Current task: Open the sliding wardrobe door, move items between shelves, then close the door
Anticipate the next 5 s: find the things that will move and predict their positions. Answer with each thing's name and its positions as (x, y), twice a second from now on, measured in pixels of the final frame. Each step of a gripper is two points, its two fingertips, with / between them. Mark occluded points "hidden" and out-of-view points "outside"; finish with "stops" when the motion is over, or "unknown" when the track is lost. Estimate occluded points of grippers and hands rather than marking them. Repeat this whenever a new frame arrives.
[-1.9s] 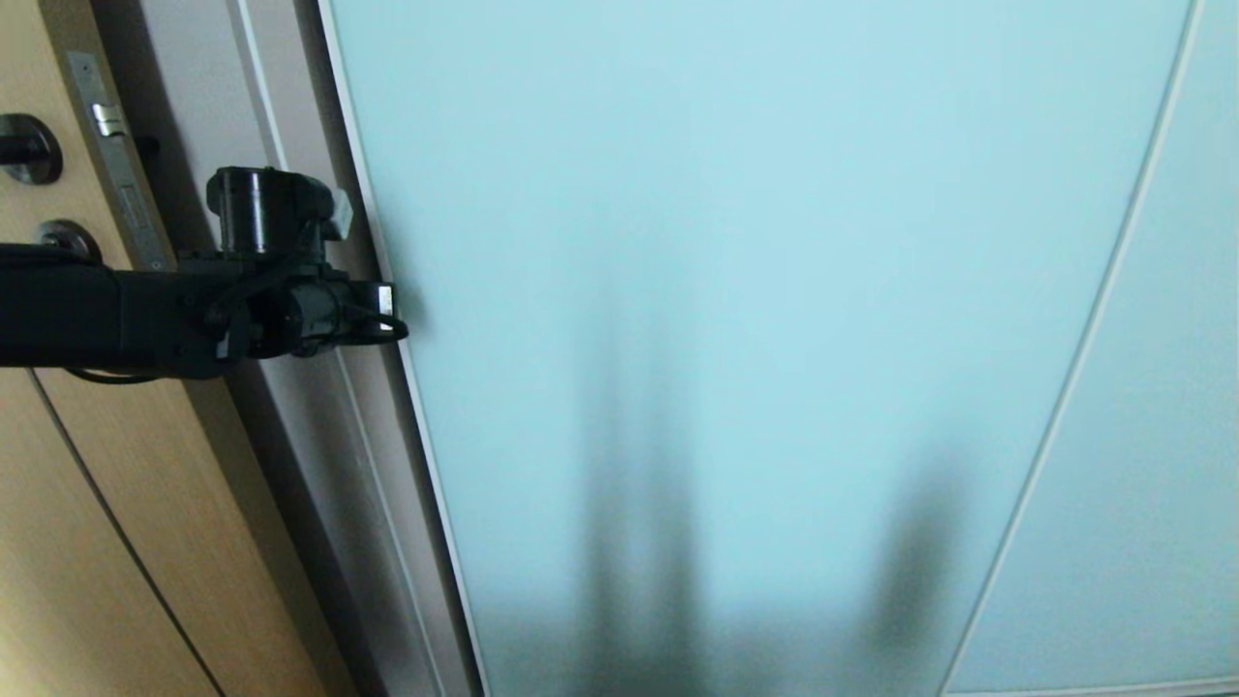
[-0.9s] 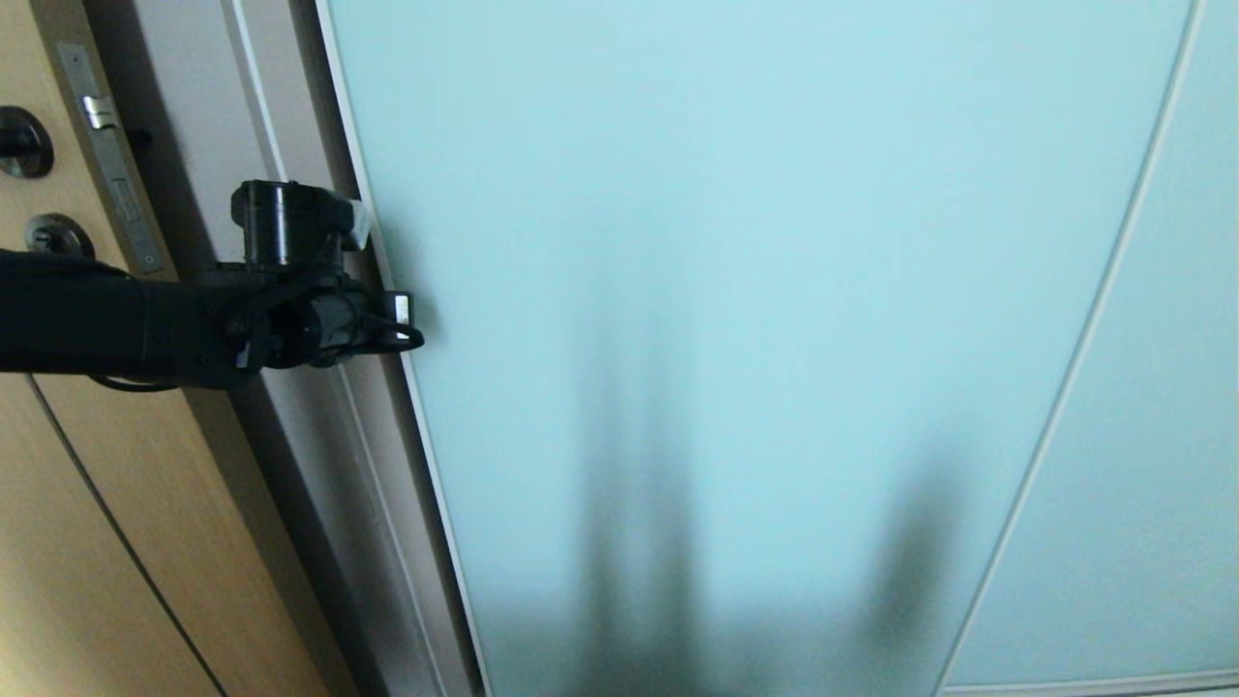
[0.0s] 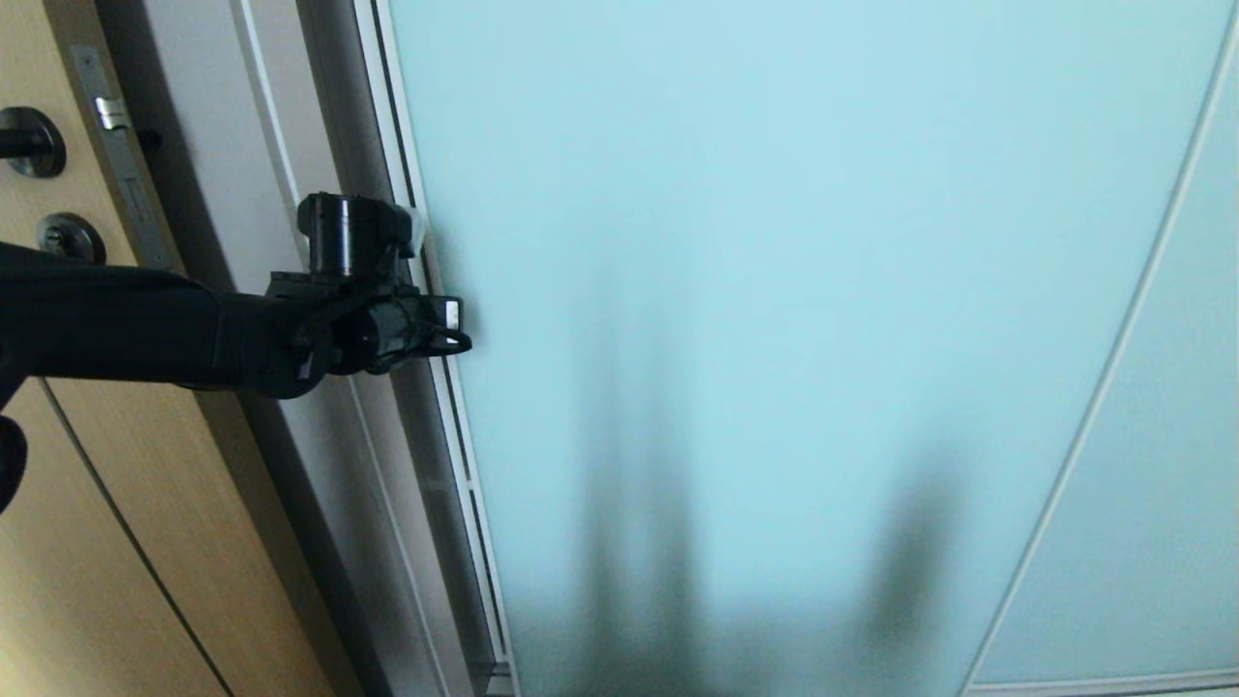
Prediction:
light blue sliding wardrobe door: (784, 329) (855, 333) (902, 337) (928, 338) (947, 340) (963, 342) (975, 344) (983, 345) (999, 348) (1021, 352) (1040, 357)
robot's left gripper: (437, 312)/(439, 312) (480, 318)/(481, 318) (485, 309)/(486, 309) (519, 302)/(520, 302) (593, 311)/(594, 311) (656, 337)/(658, 338) (682, 349)/(683, 349) (711, 378)/(713, 379) (741, 390)/(743, 390) (745, 373)/(746, 373) (618, 204)/(620, 205)

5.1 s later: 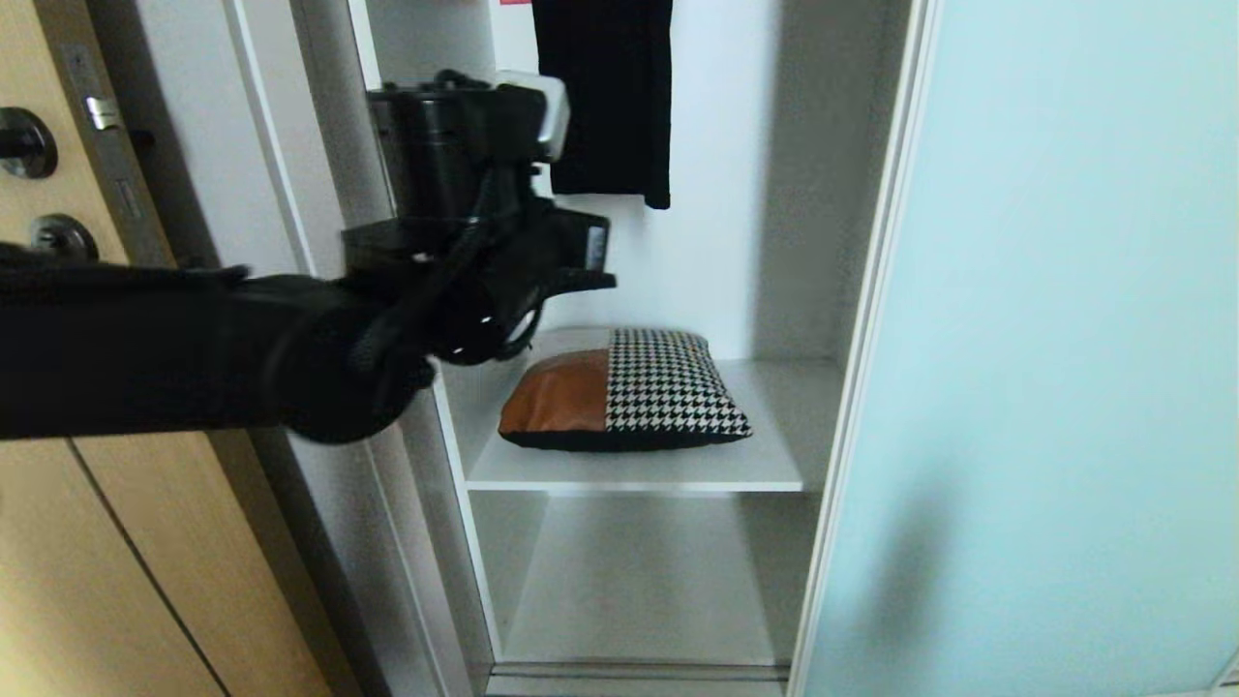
light blue sliding wardrobe door: (1045, 358) (1063, 361) (1077, 364) (1090, 367) (1096, 369) stops
robot's left gripper: (557, 210)/(559, 211) (167, 278)/(171, 278) outside outside outside stops

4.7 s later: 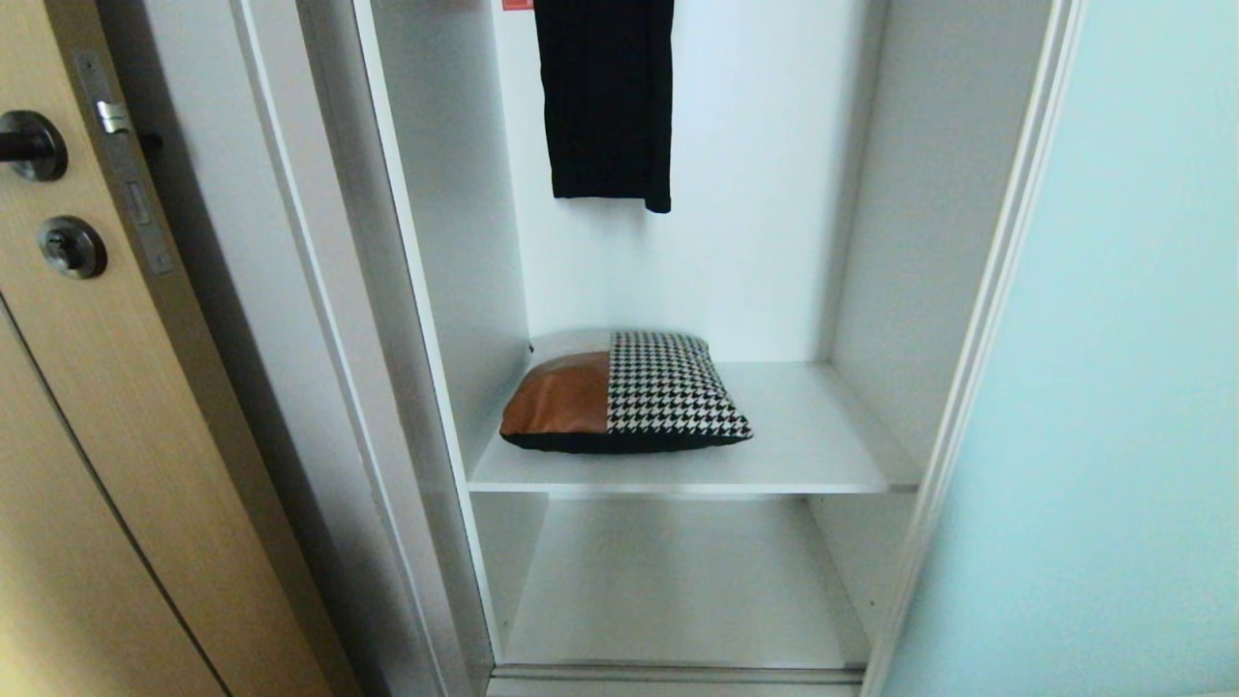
robot's right gripper: outside outside outside outside (1048, 273)/(1049, 273) (841, 319)/(842, 319) (776, 360)/(778, 360) (756, 401)/(757, 402) (747, 418)/(748, 418) (746, 421)/(747, 421) (762, 417)/(763, 417)

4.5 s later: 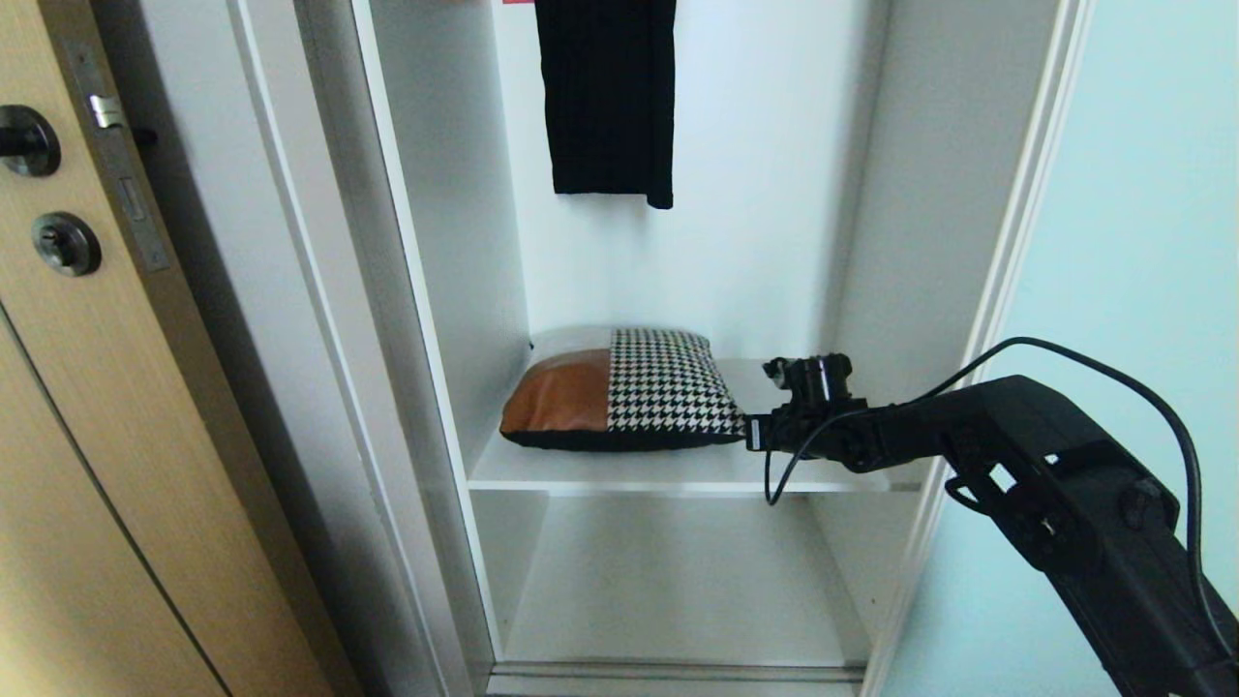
light blue sliding wardrobe door: (1102, 372) (1102, 372) (1102, 372) (1103, 373) (1124, 392) stops
robot's right gripper: (746, 421)/(747, 421) (763, 416)/(764, 416) (764, 415)/(765, 415) (766, 416)/(767, 416) (766, 416)/(767, 417) (744, 415)/(777, 417) (726, 422)/(770, 428) (719, 431)/(766, 436) (706, 425)/(751, 436) (693, 432)/(738, 443) (702, 434)/(725, 440)

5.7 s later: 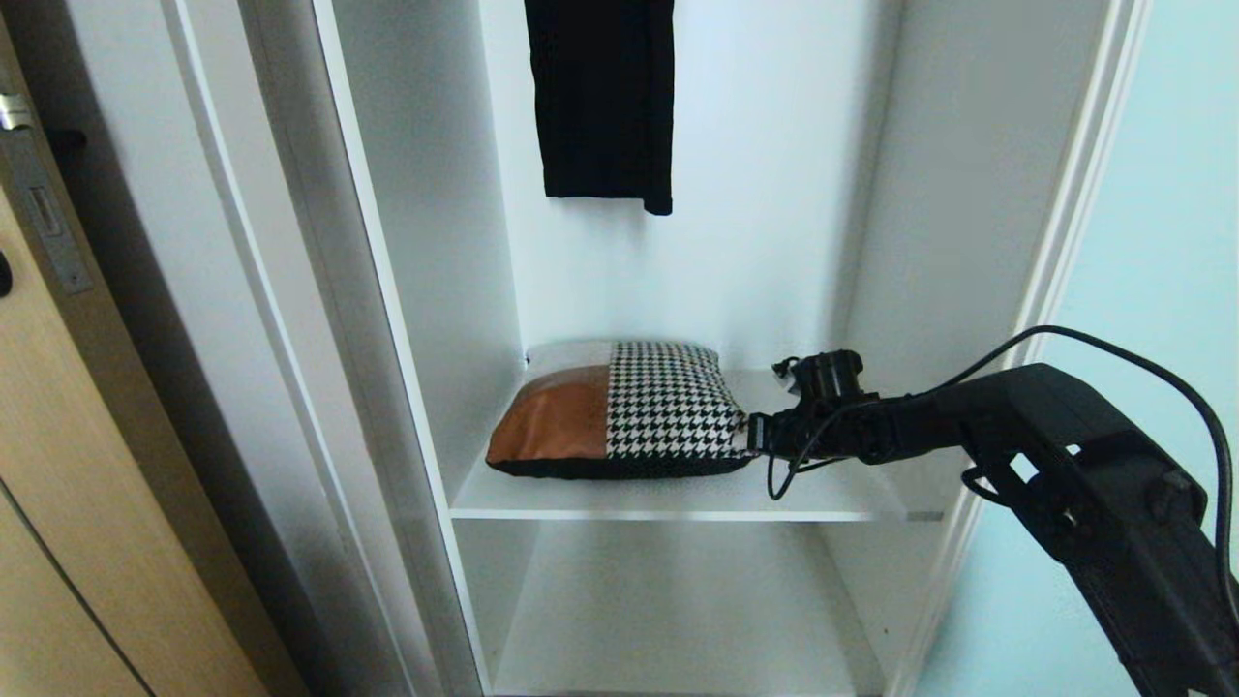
light blue sliding wardrobe door: (1123, 395) (1123, 395) (1133, 399) (1146, 419) (1158, 436) stops
brown and houndstooth cushion: (625, 412) (678, 424) (716, 432) (711, 433) stops
robot's left gripper: outside outside outside outside outside (45, 621)/(48, 621) (333, 473)/(334, 473) (477, 465)/(479, 465) (502, 478)/(526, 472) (519, 456)/(564, 442) (536, 463)/(587, 448)
robot's right gripper: (735, 433)/(738, 434) (810, 425)/(813, 426) (854, 428)/(857, 430) (835, 449)/(838, 450) stops

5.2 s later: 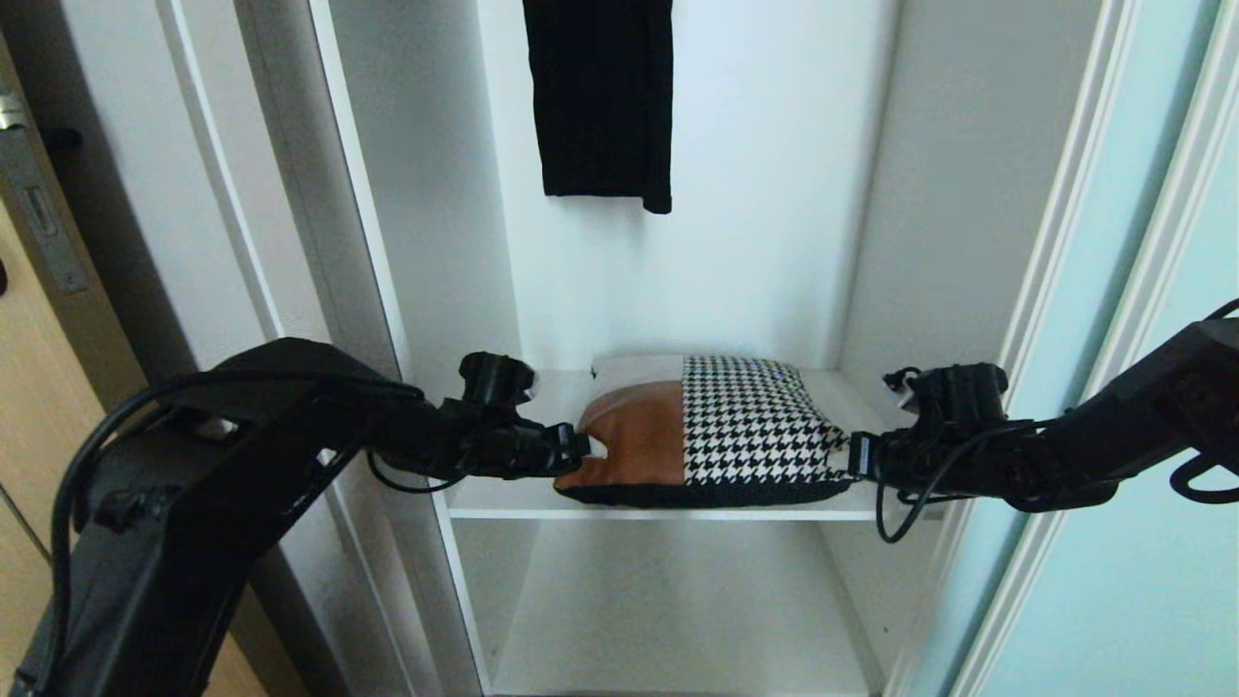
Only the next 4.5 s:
light blue sliding wardrobe door: (1160, 438) (1160, 438) (1160, 438) (1160, 438) (1160, 438) (1160, 438) (1160, 438) (1160, 438) (1149, 422) (1131, 397)
brown and houndstooth cushion: (703, 434) (703, 434) (704, 434) (708, 437) (713, 444) (717, 463) (730, 495) (753, 544) (762, 578) (765, 596)
robot's left gripper: (546, 460)/(598, 445) (569, 452)/(621, 440) (575, 450)/(604, 443) (590, 443)/(593, 443) (594, 437)/(597, 437) (580, 437)/(583, 437) (558, 447)/(561, 446) (556, 487)/(560, 487) (551, 498)/(555, 498) (554, 482)/(558, 481)
robot's right gripper: (830, 452)/(834, 453) (831, 452)/(834, 453) (830, 456)/(833, 457) (828, 458)/(831, 459) (837, 457)/(840, 458) (863, 453)/(867, 454) (889, 482)/(893, 482) (936, 544)/(940, 545) (945, 564)/(948, 564) (958, 555)/(962, 555)

